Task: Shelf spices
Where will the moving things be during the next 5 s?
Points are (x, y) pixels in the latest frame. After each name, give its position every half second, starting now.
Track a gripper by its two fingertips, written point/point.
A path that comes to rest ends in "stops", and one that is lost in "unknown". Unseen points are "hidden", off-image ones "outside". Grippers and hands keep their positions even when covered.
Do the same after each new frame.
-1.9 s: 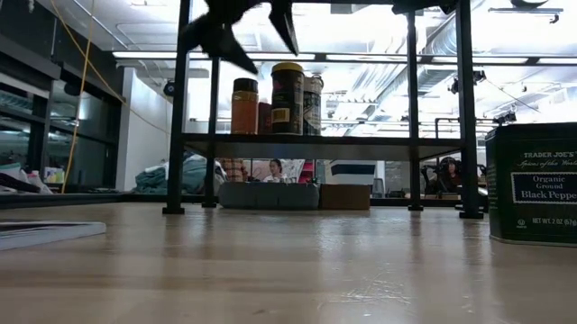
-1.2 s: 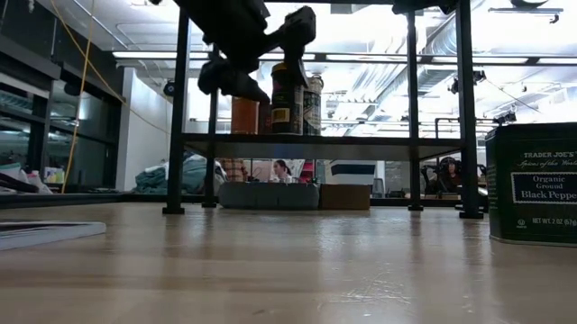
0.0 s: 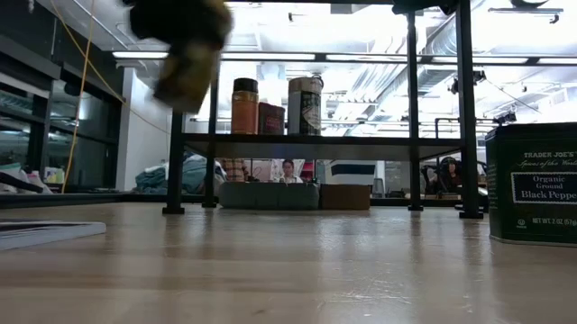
yellow-lidded seasoning can: (193, 59) (186, 164) (195, 150) (220, 153) (226, 163) (223, 166) stops
robot's left gripper: (216, 61)/(224, 49) (208, 165)/(221, 166) (227, 106)/(244, 90) (236, 151)/(254, 142) (245, 154)/(262, 141) (238, 147)/(261, 125) (243, 55)/(262, 11) (225, 52)/(239, 8) (231, 58)/(232, 57) (246, 12)/(246, 12) (169, 21)/(169, 21)
robot's right gripper: (394, 3)/(394, 12) (394, 3)/(394, 12) (394, 4)/(393, 12) (392, 8)/(392, 16) (393, 12)/(392, 20) (387, 7)/(387, 14) outside/(399, 6) (506, 46)/(506, 47) (474, 42)/(474, 42) (451, 47)/(451, 47) (440, 70)/(440, 70)

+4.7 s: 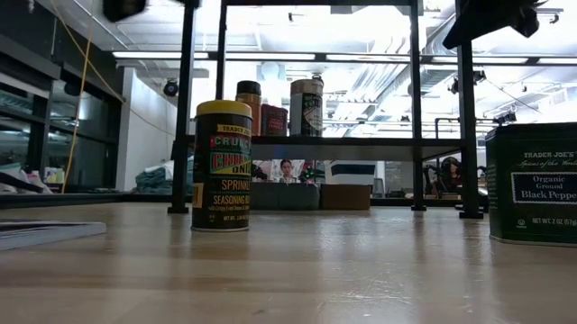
black shelf rack: (323, 104) (323, 105) (323, 105) (325, 105) (329, 105) (333, 104) (336, 103) (340, 101) (341, 99) stops
tan glass spice jar: (307, 109) (309, 111) (311, 112) (315, 113) (320, 113) (326, 113) (331, 113) (338, 110) (342, 105) (347, 100) (351, 96)
orange spice bottle with black cap: (248, 110) (251, 110) (255, 111) (259, 111) (264, 111) (270, 110) (276, 108) (282, 104) (285, 97) (291, 90) (297, 85)
red smoked paprika tin: (271, 123) (273, 124) (275, 125) (278, 125) (282, 125) (286, 124) (290, 123) (293, 121) (292, 117) (293, 113) (294, 110)
robot's left gripper: (200, 8)/(200, 8) (172, 23)/(172, 23) (185, 36)/(185, 36) (185, 19)/(185, 19) (198, 69)/(198, 69) (222, 44)/(222, 44) (239, 25)/(239, 25) (264, 9)/(264, 9) outside outside outside
robot's right gripper: (445, 47)/(445, 47) (445, 85)/(445, 85) (466, 92)/(466, 92) (449, 79)/(449, 79) (438, 67)/(438, 67) (435, 54)/(435, 54) (434, 46)/(434, 46) (432, 36)/(432, 36) (403, 33)/(403, 33) (368, 25)/(368, 25) (371, 32)/(378, 48)

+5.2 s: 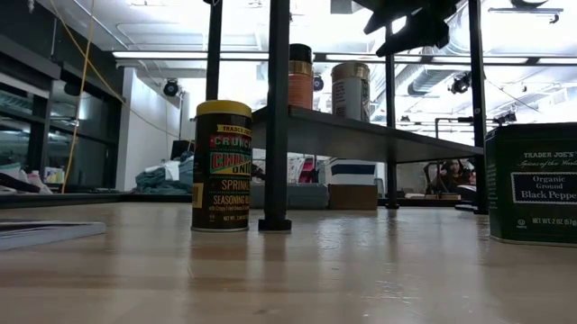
black shelf rack: (342, 96) (342, 96) (342, 96) (342, 96) (342, 96) (342, 96) (342, 96) (342, 96) (342, 96) (343, 96) (355, 95)
tan glass spice jar: (351, 96) (348, 97) (344, 97) (339, 95) (414, 84) (490, 73) (508, 102) (488, 159) (484, 170) stops
orange spice bottle with black cap: (297, 85) (297, 85) (297, 85) (297, 85) (297, 85) (297, 85) (297, 85) (297, 85) (297, 85) (298, 85) (312, 83)
red smoked paprika tin: (294, 110) (294, 110) (294, 110) (294, 110) (294, 110) (294, 110) (294, 110) (294, 110) (295, 109) (295, 109) (307, 105)
robot's left gripper: outside outside outside outside outside outside outside outside (250, 20)/(257, 4) (255, 57)/(273, 36) (291, 64)/(317, 38)
robot's right gripper: (364, 34)/(377, 54) (350, 65)/(367, 77) (338, 67)/(353, 79) (320, 86)/(336, 98) (330, 70)/(342, 82) (441, 6)/(438, 37) (457, 107)/(460, 117) (440, 111)/(441, 121) (430, 73)/(430, 75) (418, 44)/(424, 50) (402, 49)/(415, 54)

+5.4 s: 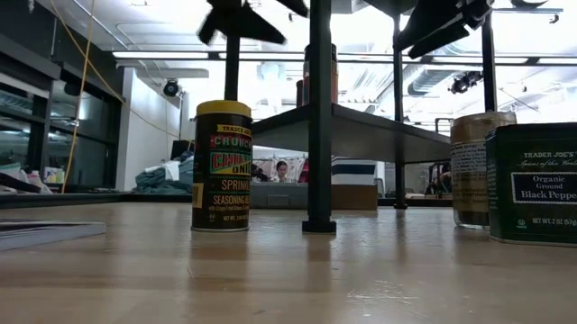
black shelf rack: (362, 95) (362, 96) (356, 98) (352, 100) stops
tan glass spice jar: (484, 170) (484, 170) (484, 170) (484, 170) (484, 170) (484, 170) (484, 170) (484, 170) (484, 170) (479, 170) (466, 171)
orange spice bottle with black cap: (320, 84) (318, 85) (310, 89) (302, 93) (300, 92) (298, 91) (292, 90) (310, 77) (430, 59) (550, 77) (533, 115)
red smoked paprika tin: (315, 105) (314, 106) (307, 109) (301, 112) stops
robot's left gripper: (285, 38)/(307, 14) (241, 26)/(241, 26) (181, 24)/(181, 24) (183, 11)/(183, 11) (187, 12)/(187, 12) stops
robot's right gripper: (396, 49)/(410, 56) (397, 49)/(407, 54) (393, 44)/(402, 51) (348, 46)/(364, 64) (315, 49)/(326, 67) (293, 61)/(306, 72) (272, 60)/(286, 74) (277, 51)/(288, 62) (417, 8)/(417, 28) (526, 76)/(532, 87) (479, 122)/(496, 133)

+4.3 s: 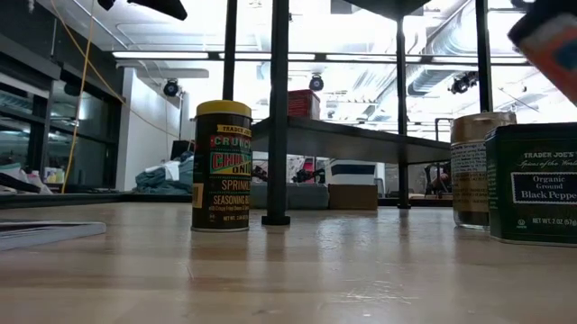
tan glass spice jar: (484, 170) (471, 170) (458, 171) (447, 171) stops
orange spice bottle with black cap: (557, 61) (540, 100) (523, 138) (509, 169) stops
red smoked paprika tin: (301, 112) (301, 112) (301, 112) (301, 112) (301, 112) (301, 112) (302, 109) (308, 97) (310, 96) stops
robot's left gripper: (186, 15)/(186, 15) (186, 16)/(186, 16) (187, 17)/(187, 17) (187, 17)/(187, 17) (188, 18)/(188, 18) (197, 39)/(197, 39) (197, 40)/(197, 40) (197, 40)/(197, 40) (195, 40)/(195, 40) (193, 41)/(193, 41) (204, 51)/(204, 51)
robot's right gripper: (526, 31)/(521, 50) (496, 122)/(510, 133) (485, 134)/(512, 147) (415, 46)/(431, 67) (331, 91)/(349, 102) (318, 87)/(318, 88) (294, 98)/(294, 98) (310, 77)/(310, 77) (320, 49)/(320, 58) (324, 50)/(320, 65) (332, 74)/(329, 77)

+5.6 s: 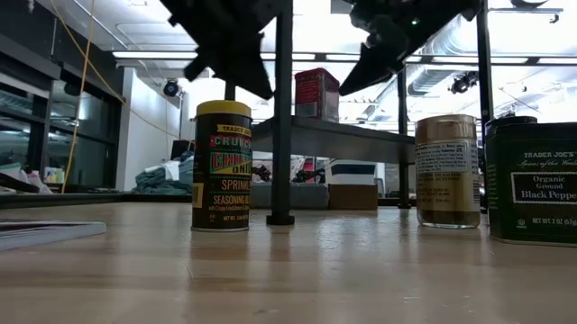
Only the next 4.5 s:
red smoked paprika tin: (316, 96) (319, 94) (310, 88) (299, 86) (311, 86) (325, 86) (331, 86) (331, 86) (331, 86) (365, 55)
robot's left gripper: (271, 95)/(271, 95) (284, 91)/(284, 91) (282, 92)/(282, 92) (241, 84)/(241, 84) (270, 87)/(270, 87) (294, 82)/(294, 82) (256, 90)/(256, 90) (248, 77)/(248, 77) (243, 66)/(243, 66) (207, 28)/(207, 28)
robot's right gripper: (339, 94)/(339, 94) (338, 101)/(338, 101) (335, 70)/(335, 70) (335, 49)/(335, 49) (357, 58)/(357, 58) (373, 35)/(371, 44) (368, 23)/(369, 53) (345, 44)/(346, 68) (331, 66)/(333, 87) (345, 54)/(342, 68)

